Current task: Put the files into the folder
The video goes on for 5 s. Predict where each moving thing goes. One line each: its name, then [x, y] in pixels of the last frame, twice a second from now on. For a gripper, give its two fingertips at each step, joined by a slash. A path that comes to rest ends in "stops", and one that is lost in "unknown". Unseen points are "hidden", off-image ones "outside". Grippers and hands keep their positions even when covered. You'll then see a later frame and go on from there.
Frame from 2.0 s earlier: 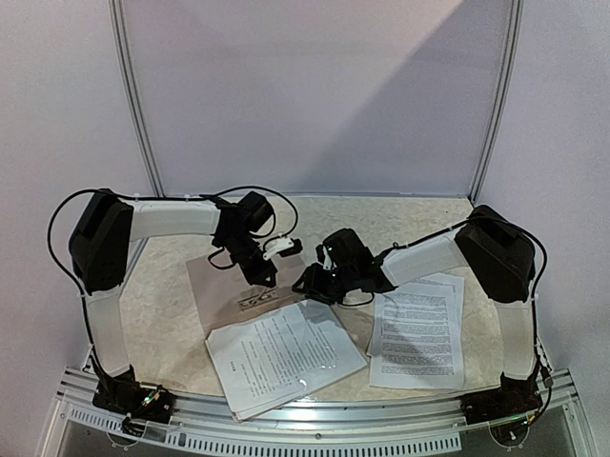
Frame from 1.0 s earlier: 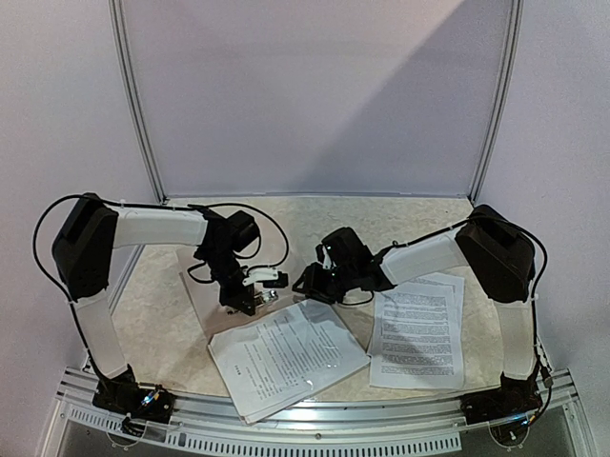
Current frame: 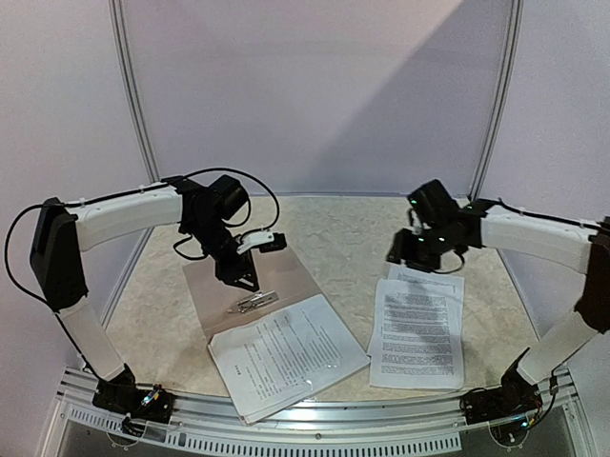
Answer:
fully printed paper sheet: [417, 333] [413, 332] [410, 331] [403, 322] [395, 312] [389, 309] [387, 308] [385, 308] [384, 306] stops
paper sheet with short text block: [421, 321] [419, 319] [417, 317] [411, 310] [404, 303] [403, 301] [403, 301] [402, 300] [401, 299] [399, 297] [398, 295]
robot's left gripper: [255, 282]/[257, 290] [303, 302]/[304, 317] [309, 309]/[310, 324] [308, 308]/[309, 323] [324, 311]/[326, 327] [326, 323]/[327, 339] stops
robot's right gripper: [386, 260]/[405, 266] [437, 339]/[465, 348] [447, 348]/[455, 351] [441, 332]/[441, 332] [434, 333]/[436, 334] [426, 336]/[433, 344] [426, 325]/[438, 337] [417, 321]/[428, 334] [415, 318]/[425, 330] [408, 318]/[417, 330] [402, 319]/[406, 325]

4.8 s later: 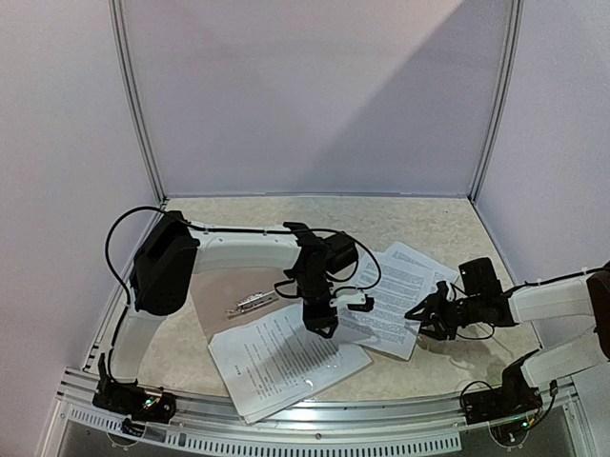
fully printed paper sheet: [383, 305] [379, 301] [356, 243] [326, 252] [298, 266] [288, 248] [275, 212] [268, 177] [267, 171] [263, 195] [254, 231]
robot's left gripper: [328, 322]/[329, 338] [327, 323]/[327, 339] [284, 196]/[282, 233] [246, 230]/[241, 269] [236, 211]/[237, 250] [240, 247]/[240, 247] [228, 213]/[228, 213] [214, 176]/[214, 176] [211, 173]/[211, 173] [210, 211]/[210, 211] [210, 237]/[210, 237]
robot's right gripper: [405, 316]/[414, 328] [401, 318]/[401, 319] [360, 251]/[360, 251] [341, 269]/[341, 269] [342, 268]/[342, 268] [341, 259]/[342, 254] [354, 232]/[383, 212] [322, 197]/[343, 178] [328, 186]/[330, 184] [305, 197]/[305, 197] [298, 237]/[298, 237]

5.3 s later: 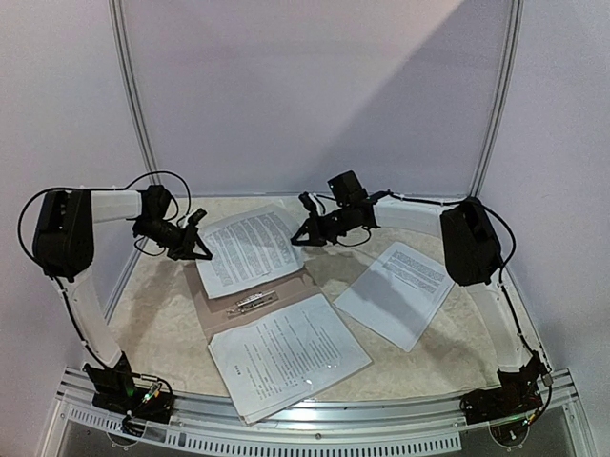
fully printed paper sheet: [250, 250] [249, 258] [248, 262] [246, 266] [247, 269] [248, 274] stops
robot's left gripper: [210, 256]/[210, 256] [209, 265]/[209, 265] [209, 269]/[209, 269] [208, 277]/[208, 277] [209, 278]/[209, 278] [206, 282]/[211, 281] [201, 285]/[211, 283] [199, 285]/[211, 283] [197, 291]/[209, 288] [193, 294]/[206, 292] [192, 296]/[205, 294]
robot's right gripper: [293, 242]/[293, 242] [292, 254]/[292, 254] [291, 255]/[291, 255] [287, 254]/[287, 254] [290, 258]/[290, 258] [294, 257]/[295, 257] [297, 266]/[298, 266] stops

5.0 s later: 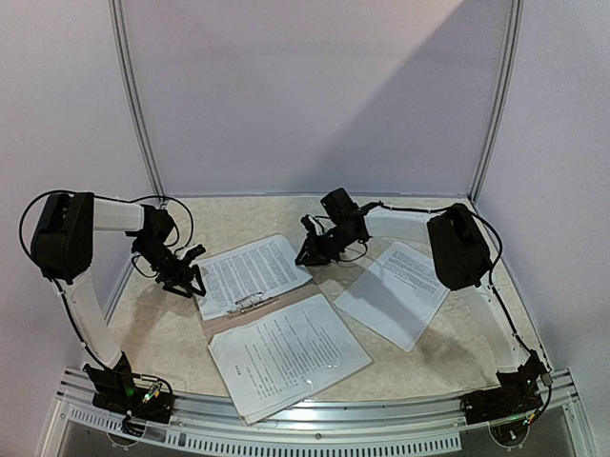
robot's left gripper: [192, 296]/[205, 294] [192, 296]/[204, 294] [193, 300]/[204, 298] [196, 304]/[205, 302] [194, 305]/[204, 304] [185, 290]/[196, 290] [211, 237]/[221, 244] [296, 258]/[304, 269] [318, 283]/[327, 293] [321, 287]/[330, 297] [328, 286]/[337, 295]
robot's right gripper: [296, 263]/[300, 264] [294, 263]/[297, 264] [294, 262]/[299, 263] [294, 262]/[299, 263] [291, 261]/[300, 262] [305, 238]/[320, 238] [423, 257]/[440, 263] [440, 269]/[452, 279] [438, 279]/[449, 289] [433, 279]/[442, 289] [429, 276]/[437, 286]

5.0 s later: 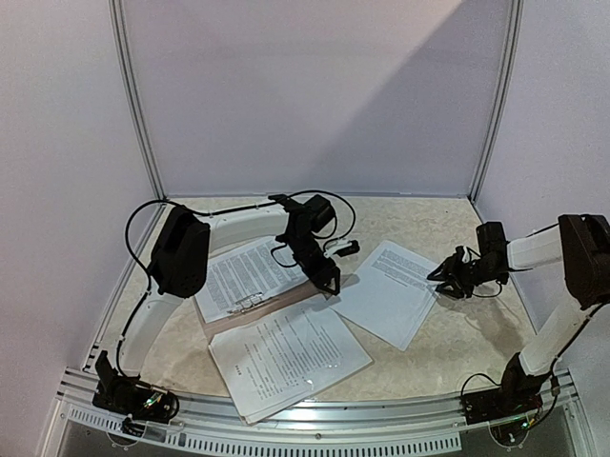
paper sheet with short text block: [387, 293] [382, 291] [378, 289] [379, 271] [379, 223] [357, 211] [319, 226] [282, 230] [256, 173] [244, 147] [244, 129]
robot's left gripper: [328, 286]/[337, 295] [331, 285]/[339, 293] [336, 283]/[344, 292] [336, 284]/[345, 294] [319, 221]/[319, 246] [253, 189]/[243, 241] [255, 244]/[255, 247] [235, 212]/[235, 212] [177, 153]/[177, 153] [166, 138]/[166, 138] [169, 124]/[169, 124]
robot's right gripper: [429, 276]/[437, 287] [425, 274]/[431, 285] [421, 265]/[426, 276] [417, 267]/[417, 267] [396, 186]/[396, 186] [349, 225]/[349, 225] [320, 235]/[320, 235] [327, 211]/[352, 172] [342, 183]/[366, 154] [316, 175]/[327, 152] [311, 159]/[312, 155]

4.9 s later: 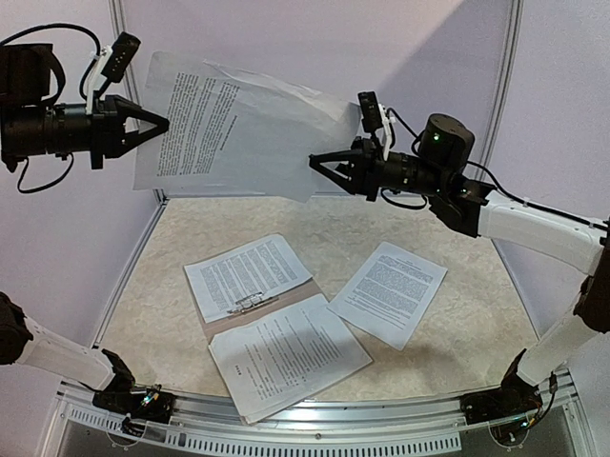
paper sheet with short text block: [243, 130] [248, 122] [254, 192] [257, 231] [255, 248] [254, 257] [252, 266] [249, 269] stops
robot's left gripper: [168, 124]/[168, 124] [184, 123]/[184, 123] [205, 199]/[205, 199] [216, 247]/[216, 247] [216, 257]/[216, 257] [215, 264]/[215, 264] [212, 278]/[212, 278] [211, 278]/[211, 278] [211, 280]/[211, 280] [210, 285]/[210, 285] [208, 288]/[212, 286]
robot's right gripper: [311, 161]/[313, 154] [309, 138]/[309, 138] [294, 178]/[294, 178] [285, 227]/[285, 227] [280, 233]/[283, 235] [281, 241]/[285, 244] [285, 252]/[290, 255] [291, 257]/[292, 258] [291, 255]/[292, 255] [295, 262]/[295, 262] [295, 262]/[297, 263]

